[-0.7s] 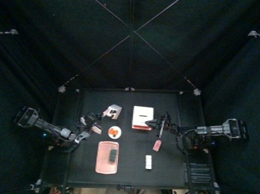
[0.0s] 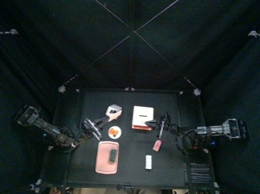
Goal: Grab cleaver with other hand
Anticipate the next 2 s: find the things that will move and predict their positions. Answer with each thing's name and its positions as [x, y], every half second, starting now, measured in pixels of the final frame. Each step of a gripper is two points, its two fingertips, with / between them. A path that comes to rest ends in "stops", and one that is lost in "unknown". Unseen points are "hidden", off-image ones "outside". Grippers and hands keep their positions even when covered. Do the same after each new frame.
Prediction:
pink toy cleaver: [113, 117] [122, 130] [125, 135] stops
left gripper: [108, 117]/[110, 119] [115, 129]/[116, 131] [117, 134]/[117, 135] stops
right gripper: [145, 123]/[145, 122] [141, 130]/[142, 127] [137, 136]/[138, 129] [132, 137]/[133, 129] [130, 136]/[132, 133]

